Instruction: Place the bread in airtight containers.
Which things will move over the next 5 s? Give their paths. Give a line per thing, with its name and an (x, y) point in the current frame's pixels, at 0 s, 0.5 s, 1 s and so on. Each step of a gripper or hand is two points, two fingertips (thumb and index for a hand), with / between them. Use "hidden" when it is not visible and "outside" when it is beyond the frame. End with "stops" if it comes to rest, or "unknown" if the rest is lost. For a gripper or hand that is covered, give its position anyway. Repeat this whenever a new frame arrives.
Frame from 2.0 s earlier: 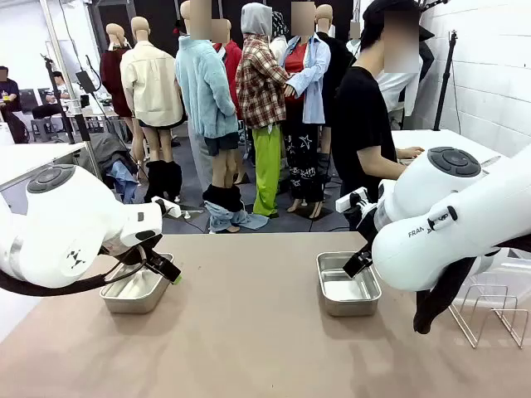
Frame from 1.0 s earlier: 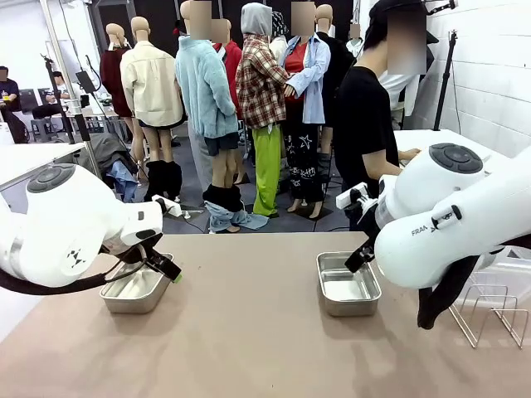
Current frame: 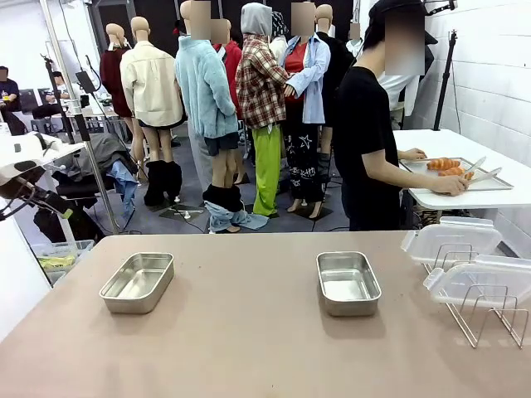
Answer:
golden croissant: (455, 173) (455, 173) (447, 167) (426, 164) (402, 172) (349, 175) (297, 178) (265, 185) (245, 196) (236, 203) (230, 208)
golden croissant: (444, 164) (443, 164) (437, 157) (431, 154) (426, 165) (381, 171) (336, 178) (309, 189) (293, 201) (286, 207) (281, 211)
metal baking tray: (456, 174) (456, 174) (448, 167) (429, 164) (416, 172) (366, 177) (316, 181) (283, 190) (262, 203) (254, 209) (250, 214)
metal tongs: (470, 176) (468, 174) (458, 166) (423, 161) (382, 167) (324, 165) (267, 163) (233, 167) (207, 173) (193, 180) (182, 187)
hand on the left: (465, 181)/(465, 190) (465, 181)/(463, 190) (453, 177)/(448, 187) (412, 172)/(407, 181) (365, 176)/(358, 182) (313, 174)/(307, 180) (261, 173)/(256, 179) (235, 181)/(226, 183) (213, 189)/(204, 191) (201, 196)/(192, 198) (192, 203)/(183, 205)
hand on the right: (417, 158)/(426, 157) (419, 159)/(426, 157) (416, 153)/(423, 152) (417, 150)/(427, 148) (434, 158)/(442, 158) (396, 167)/(404, 167) (358, 175)/(366, 177) (340, 186)/(347, 190) (330, 197)/(337, 202) (323, 201)/(330, 207) (316, 204)/(324, 209)

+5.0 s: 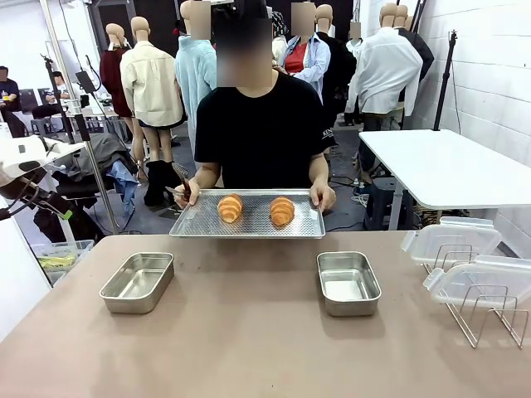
golden croissant: (230, 208) (238, 208) (252, 201) (256, 198) (258, 196) stops
golden croissant: (281, 211) (289, 211) (303, 203) (306, 200) (308, 197) (309, 195) (309, 196) stops
metal baking tray: (250, 214) (259, 214) (274, 206) (277, 202) (279, 199) stops
metal tongs: (182, 187) (190, 188) (206, 180) (212, 175) (213, 172) (214, 169) stops
hand on the left: (192, 203)/(183, 205) (200, 204)/(191, 206) (214, 197)/(206, 200) (219, 194)/(209, 197) (221, 192)/(212, 195) stops
hand on the right: (316, 204)/(324, 209) (323, 204)/(330, 209) (334, 197)/(343, 202) (337, 190)/(344, 198) (339, 187)/(347, 195) (340, 185)/(348, 194) (340, 186)/(347, 194) (340, 187)/(347, 195) stops
robot's left gripper: (67, 217)/(37, 206) (67, 217)/(37, 206) (75, 201)/(43, 188) (78, 188)/(41, 174) (93, 218)/(56, 214) (106, 229)/(71, 229) (119, 245)/(85, 245) (131, 263)/(99, 262) (138, 268)/(107, 268) (138, 274)/(107, 274) (137, 274)/(108, 273)
robot's right gripper: outside outside outside (479, 134)/(434, 140) (454, 185)/(409, 187) (431, 205)/(388, 205) (412, 234)/(372, 234) (383, 261)/(346, 260) (380, 281)/(345, 280) (382, 286)/(347, 285) (378, 287)/(352, 287)

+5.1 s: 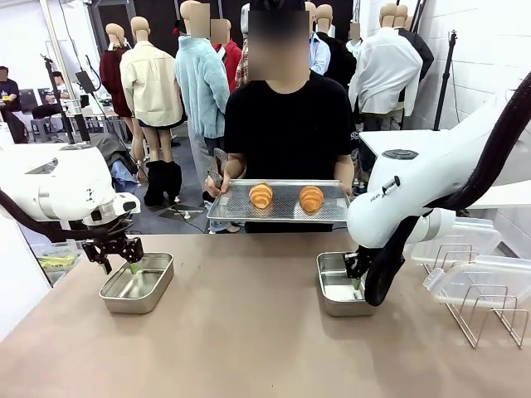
stainless steel container: (137, 283) (136, 282) (136, 282) (136, 282) (138, 278) (150, 259) (160, 242) stops
stainless steel container: (348, 284) (346, 284) (345, 284) (344, 284) (343, 280) (338, 258) (340, 234) stops
golden croissant: (261, 196) (260, 196) (260, 195) (260, 193) (259, 193) (258, 193) (259, 193) (257, 195) (259, 193) (260, 191) (286, 177)
metal tongs: (217, 170) (217, 170) (216, 169) (216, 168) (216, 168) (216, 168) (219, 168) (227, 175) (237, 178) (247, 182) (262, 171)
hand on the left: (223, 192)/(214, 195) (223, 192)/(214, 195) (222, 190)/(213, 194) (222, 189)/(213, 193) (222, 188)/(213, 192) (223, 189)/(213, 192) (225, 184)/(215, 189) (232, 172)/(219, 182) (237, 173)/(225, 182) (241, 174)/(230, 182) (255, 166)/(244, 177)
robot's left gripper: (136, 273)/(109, 273) (130, 274)/(118, 274) (126, 272)/(125, 272) (126, 273)/(125, 273) (126, 273)/(125, 273) (140, 247)/(138, 247) (146, 235)/(144, 235) stops
robot's right gripper: (376, 288)/(354, 287) (366, 288)/(363, 288) (365, 288)/(364, 288) (365, 287)/(364, 287) (365, 287)/(364, 287) (358, 257)/(357, 257) (363, 240)/(362, 240) stops

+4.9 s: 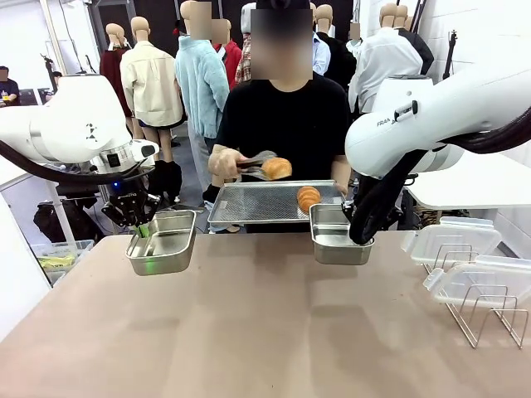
stainless steel container: (341, 235) (341, 235) (341, 235) (341, 235) (341, 235) (341, 236) (341, 248) (337, 271) (337, 277) stops
golden croissant: (276, 168) (324, 213) (337, 231) (334, 234) (334, 234) (334, 235) (334, 247) (331, 271) (331, 277) stops
golden croissant: (309, 199) (313, 200) (312, 199) (302, 203) (290, 204) (294, 203) (303, 202) (308, 202) stops
metal baking tray: (280, 202) (285, 205) (284, 205) (274, 207) (261, 208) (266, 207) (275, 205) (279, 205) stops
metal tongs: (252, 165) (300, 197) (268, 170) (224, 168) (217, 172) (223, 172) (234, 174) (241, 175) (245, 176) (245, 172) (243, 170)
hand on the left: (246, 162)/(236, 172) (290, 184)/(274, 195) (260, 166)/(248, 180) (222, 178)/(217, 189) (213, 182)/(210, 194) (218, 182)/(215, 193) (228, 181)/(226, 192) (235, 179)/(233, 190) (239, 178)/(236, 190) (240, 172)/(234, 185) (238, 170)/(233, 183)
hand on the right: (339, 187)/(346, 196) (340, 187)/(348, 194) (340, 187)/(348, 194) (332, 190)/(339, 196) (319, 192)/(327, 198) (325, 191)/(332, 198) (335, 190)/(342, 197) (340, 189)/(347, 197) stops
robot's right gripper: (363, 241)/(362, 241) (363, 241)/(362, 241) (363, 241)/(362, 241) (363, 241)/(362, 241) (363, 241)/(362, 241) (363, 241)/(362, 241) (364, 254)/(363, 254) (358, 279)/(357, 279) (357, 283)/(356, 283) stops

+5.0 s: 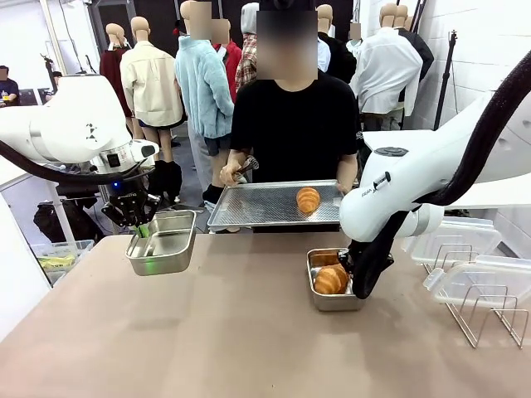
golden croissant: (308, 200) (307, 200) (307, 200) (308, 200) (307, 200) (284, 195) (245, 188) (206, 180) (189, 203) (173, 226) (159, 245)
metal baking tray: (279, 203) (279, 203) (279, 204) (279, 205) (279, 205) (280, 205) (281, 205) (282, 205) (287, 205) (292, 204) (293, 204)
metal tongs: (243, 170) (244, 172) (245, 173) (248, 175) (269, 181) (263, 180) (232, 171) (201, 163) (215, 163) (229, 164) (242, 166)
hand on the left: (238, 170)/(233, 183) (239, 170)/(234, 183) (240, 170)/(235, 184) (244, 171)/(237, 184) (264, 172)/(255, 185) (260, 169)/(249, 179) (232, 161)/(219, 168) (205, 153)/(190, 158) (218, 158)/(206, 165) (231, 163)/(222, 173) (242, 169)/(235, 181)
hand on the right: (339, 187)/(347, 194) (339, 187)/(347, 194) (339, 187)/(347, 195) (340, 187)/(347, 196) (340, 187)/(347, 197) (340, 187)/(347, 197) (341, 187)/(348, 197) (342, 187)/(349, 197) (347, 188)/(354, 197) (351, 189)/(358, 198) (353, 189)/(359, 198)
robot's right gripper: (359, 285)/(355, 284) (369, 283)/(347, 281) (376, 255)/(340, 254) (419, 210)/(379, 212) outside/(497, 218) outside stops

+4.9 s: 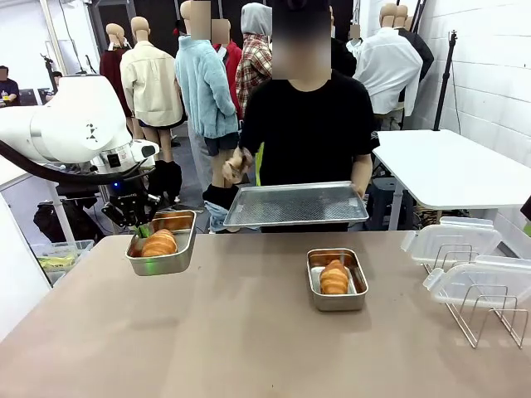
stainless steel container: (162, 243) (162, 243) (162, 243) (162, 243) (165, 251) (169, 264) (170, 275) stops
golden croissant: (159, 245) (159, 245) (159, 245) (159, 245) (162, 253) (165, 266) (167, 277) stops
metal baking tray: (295, 204) (286, 207) (279, 208) (282, 206) (287, 205) (288, 204) (286, 204) (287, 204) (303, 195) (319, 186) (359, 171)
metal tongs: (241, 164) (246, 175) (250, 182) (254, 183) (261, 183) (263, 185) (264, 193) (264, 198) (278, 191) (291, 184) (344, 170)
hand on the left: (241, 167)/(235, 179) (245, 177)/(237, 188) (246, 183)/(237, 194) (248, 182)/(240, 194) (255, 179)/(246, 192) (258, 179)/(249, 192) (258, 181)/(246, 194) (251, 177)/(238, 190) (256, 178)/(247, 190) (261, 180)/(256, 191) (325, 175)/(318, 183)
hand on the right: (355, 189)/(362, 198) (343, 190)/(350, 198) (335, 190)/(343, 197) (339, 189)/(346, 196) (345, 189)/(353, 196) (347, 189)/(355, 196) (345, 188)/(351, 195) (341, 184)/(348, 191) (349, 177)/(357, 181) (358, 170)/(365, 172) (368, 156)/(378, 157)
robot's left gripper: (147, 236)/(145, 237) (147, 236)/(145, 237) (147, 236)/(145, 237) (147, 236)/(145, 237) (148, 239)/(146, 239) (156, 257)/(154, 257) (157, 268)/(155, 268) (159, 272)/(158, 272) (159, 273)/(157, 273) (161, 269)/(151, 270) (167, 259)/(142, 262)

